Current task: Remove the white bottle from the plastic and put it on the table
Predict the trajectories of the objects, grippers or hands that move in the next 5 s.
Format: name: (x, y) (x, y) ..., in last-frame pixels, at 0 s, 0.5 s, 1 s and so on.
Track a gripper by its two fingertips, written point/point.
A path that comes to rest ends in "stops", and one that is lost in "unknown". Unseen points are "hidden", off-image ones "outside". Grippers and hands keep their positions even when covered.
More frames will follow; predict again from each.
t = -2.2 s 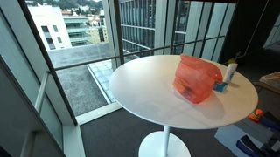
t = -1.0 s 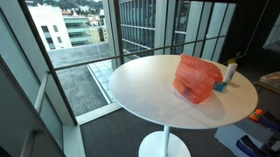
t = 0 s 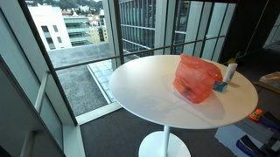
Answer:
gripper: outside (255, 3)/outside (250, 10)/(230, 5) (244, 21)/(225, 18) (241, 25)/(223, 23) (235, 30)/(217, 28) (228, 30)/(212, 29) (224, 37)/(209, 37) (224, 40)/(208, 41) (225, 50)/(209, 51) (221, 57)/(206, 59)

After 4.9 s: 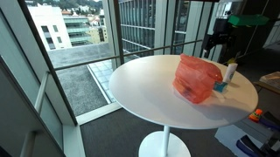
gripper: (222, 56)/(207, 58) (217, 60)/(202, 62) (217, 61)/(202, 62) (215, 61)/(200, 63) (211, 62)/(196, 64) (206, 63)/(191, 64) (204, 66)/(190, 67) (204, 67)/(190, 69) stops

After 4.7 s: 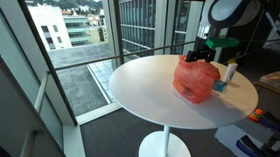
white bottle: hidden hidden hidden hidden hidden hidden hidden (184, 52) (186, 49) (191, 45) (199, 48)
gripper: (204, 68)/(190, 70) (202, 69)/(188, 71) (198, 68)/(184, 70) (197, 70)/(183, 72) (191, 71)/(184, 72) (187, 66)/(181, 67) (187, 60)/(180, 61) (188, 51)/(181, 51) (191, 41)/(184, 41) (197, 39)/(190, 38) (205, 42)/(198, 42)

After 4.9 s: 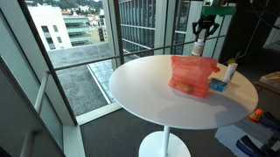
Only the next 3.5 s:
white bottle: (198, 47) (203, 55) hidden hidden hidden hidden hidden hidden
gripper: (204, 41)/(197, 41) (209, 50)/(201, 50) (210, 59)/(203, 59) (212, 66)/(205, 66) (216, 66)/(203, 66) (216, 61)/(201, 61) (218, 56)/(203, 57) (215, 48)/(201, 49)

